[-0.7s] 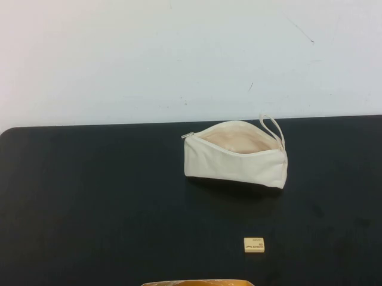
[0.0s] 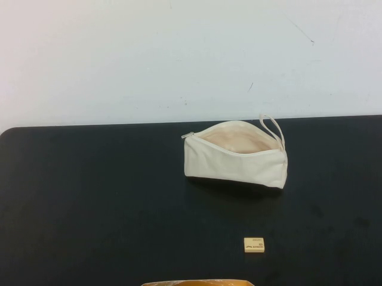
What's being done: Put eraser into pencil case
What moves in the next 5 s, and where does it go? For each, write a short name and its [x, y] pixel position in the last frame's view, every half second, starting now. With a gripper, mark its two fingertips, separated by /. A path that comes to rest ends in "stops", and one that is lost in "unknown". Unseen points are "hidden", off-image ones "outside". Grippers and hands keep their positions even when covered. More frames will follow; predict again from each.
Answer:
small yellow eraser: [254, 245] [254, 245] [254, 245] [254, 245] [254, 245] [254, 245] [254, 245] [254, 245] [254, 245] [250, 243] [238, 183]
robot's right gripper: outside outside outside outside outside [348, 205]/[348, 205] [282, 247]/[283, 246] [263, 233]/[264, 215] [266, 258]/[264, 233] [261, 247]/[261, 237] [236, 196]/[237, 187]

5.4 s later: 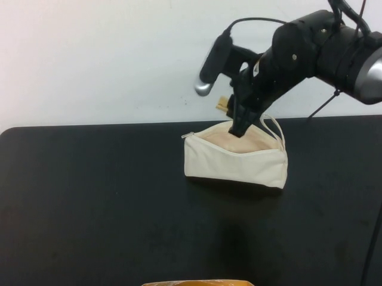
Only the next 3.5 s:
robot's right gripper: [233, 115]/[238, 105] [238, 129]/[248, 112] [266, 94]/[266, 94] [339, 109]/[339, 109] outside outside outside outside

